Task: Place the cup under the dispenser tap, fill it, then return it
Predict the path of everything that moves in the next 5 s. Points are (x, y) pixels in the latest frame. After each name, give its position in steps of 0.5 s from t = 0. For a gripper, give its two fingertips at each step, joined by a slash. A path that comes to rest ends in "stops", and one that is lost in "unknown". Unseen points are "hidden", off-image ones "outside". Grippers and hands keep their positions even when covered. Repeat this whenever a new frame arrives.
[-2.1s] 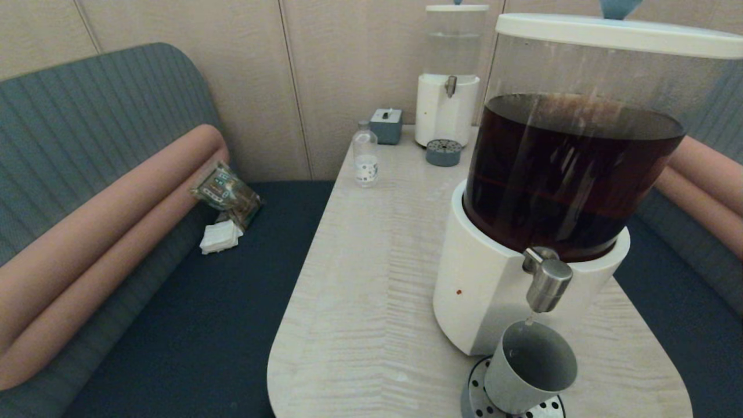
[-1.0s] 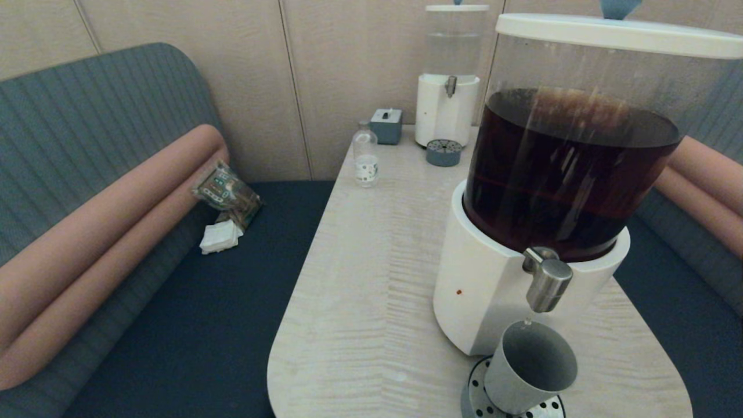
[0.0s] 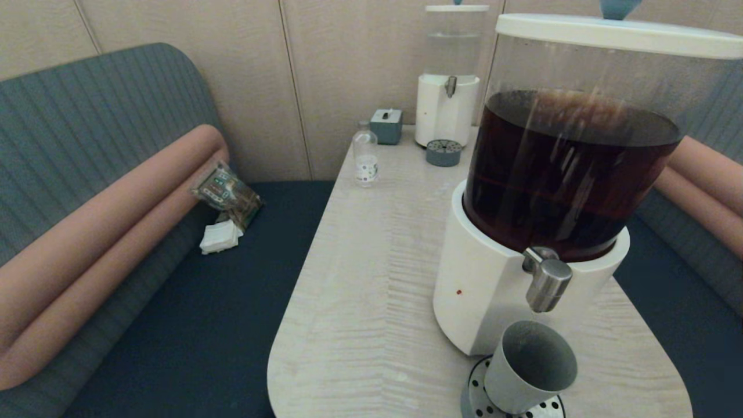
robot's left gripper: outside outside (134, 217)/(134, 218) (201, 185)/(201, 185) (276, 235)/(277, 236) (385, 230)/(386, 231) (446, 248)/(447, 250) (476, 253)/(477, 254) (504, 261)/(506, 262) (524, 260)/(525, 262) (538, 263)/(540, 264)

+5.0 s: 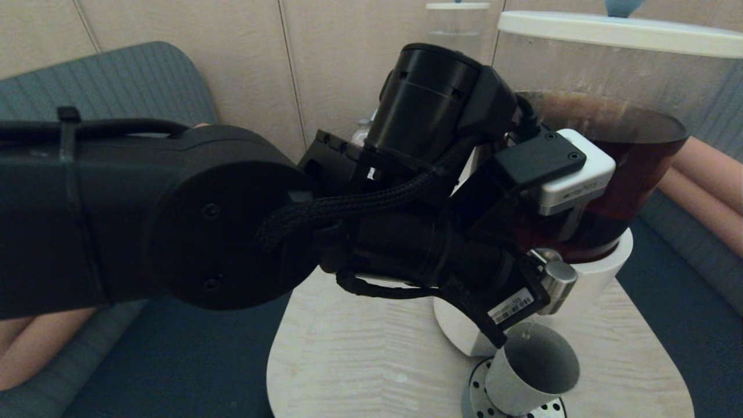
robot's left gripper: (538, 263)/(540, 264) (553, 266)/(554, 267) (565, 263)/(566, 264) (575, 265)/(576, 267) (580, 265)/(581, 267) (562, 280)/(563, 282) (516, 299)/(517, 300) (436, 278)/(438, 280) (285, 160)/(287, 161) (3, 64)/(4, 65) outside

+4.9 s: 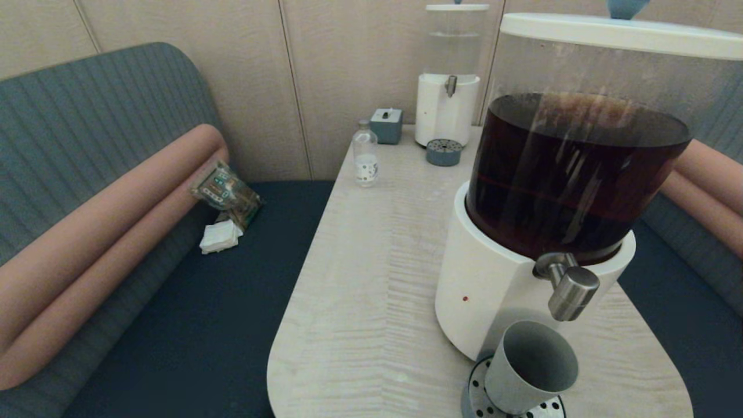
robot's left gripper: outside outside (104, 310)/(104, 313) (223, 291)/(223, 310) (276, 293)/(285, 343) (349, 285)/(355, 359) (402, 296)/(413, 380) (440, 314)/(455, 401) (459, 325)/(477, 414) (478, 327)/(499, 417) (488, 330)/outside

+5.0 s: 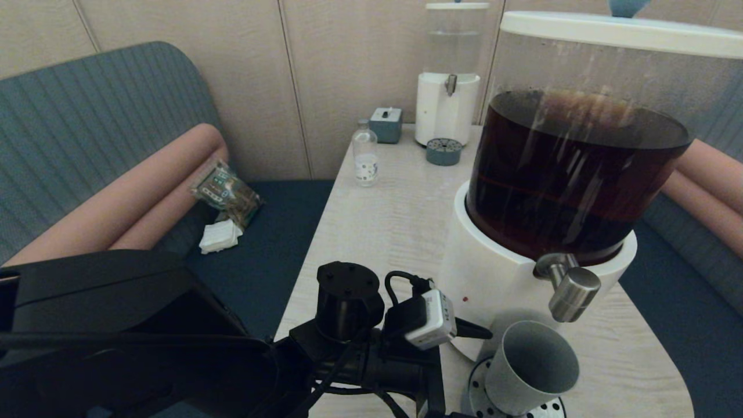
robot's left gripper: (488, 330)/outside (498, 337)/outside (503, 344)/outside (507, 345)/outside (505, 329)/(537, 416) (507, 329)/(539, 414) (512, 328)/(545, 412) (517, 330)/(550, 414) (524, 331)/(559, 416) (527, 339)/(552, 392) (532, 351)/(555, 402)

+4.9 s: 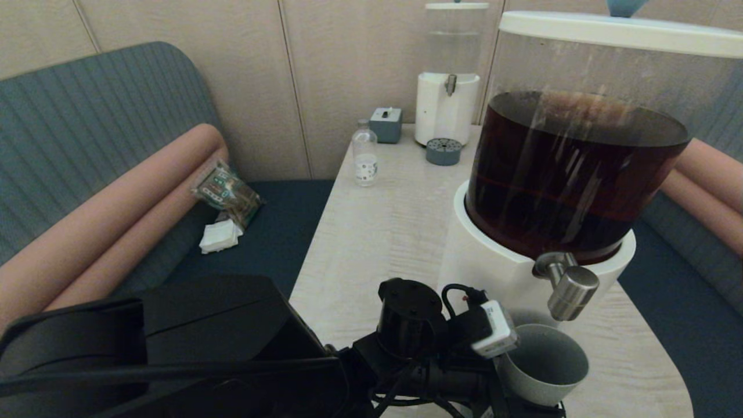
grey cup: (539, 370) (527, 376) (475, 353) (430, 307) (385, 260) (342, 218) (339, 236) stops
robot's left gripper: (533, 349)/(556, 399) (521, 355)/(546, 410) (466, 333)/(496, 379) (391, 266)/(422, 290) (354, 216)/(381, 228) (338, 211)/(362, 220) (336, 233)/(357, 242) (333, 236)/(360, 247) (330, 236)/(362, 250) (309, 248)/(347, 265) (267, 233)/(296, 249)

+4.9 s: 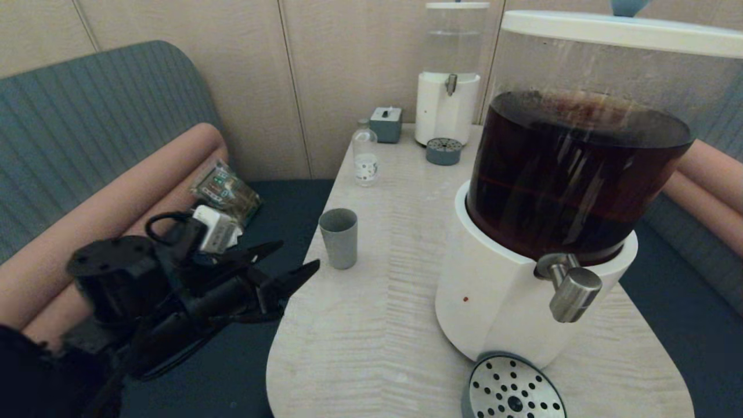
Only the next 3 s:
robot's left gripper: (280, 240)/(316, 258) (182, 201)/(184, 201) outside outside outside outside outside

